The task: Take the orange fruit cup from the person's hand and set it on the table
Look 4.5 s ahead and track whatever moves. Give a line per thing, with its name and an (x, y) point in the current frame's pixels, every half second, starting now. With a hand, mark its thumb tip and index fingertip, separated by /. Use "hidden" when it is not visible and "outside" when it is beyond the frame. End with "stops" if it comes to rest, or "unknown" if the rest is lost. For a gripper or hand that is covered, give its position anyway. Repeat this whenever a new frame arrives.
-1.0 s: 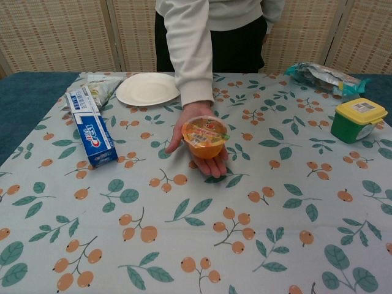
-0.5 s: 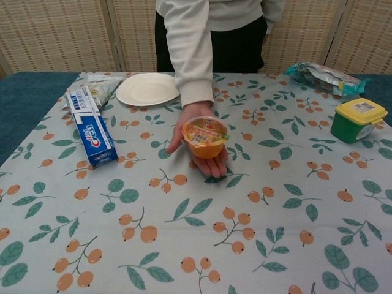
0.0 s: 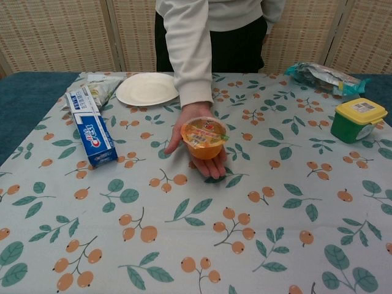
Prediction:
orange fruit cup: (204, 138) (208, 138) (208, 139) (208, 139) (208, 134) (235, 110) (278, 114) (279, 136) (282, 138) (282, 138)
human hand: (165, 153)/(206, 175) (168, 154)/(211, 176) (168, 154)/(209, 176) (168, 154)/(209, 177) (165, 154)/(208, 177) (164, 152)/(211, 171) (163, 148)/(210, 169) (162, 146)/(208, 166) (160, 143)/(206, 163) (160, 142)/(207, 161)
five-fingered robot hand: outside (326, 148)/(268, 78) (244, 157)/(196, 101) (224, 161)/(181, 111) (213, 155)/(178, 113) (236, 127)/(208, 96) (279, 127)/(251, 93) (284, 143)/(252, 100) (339, 106)/(307, 51) outside

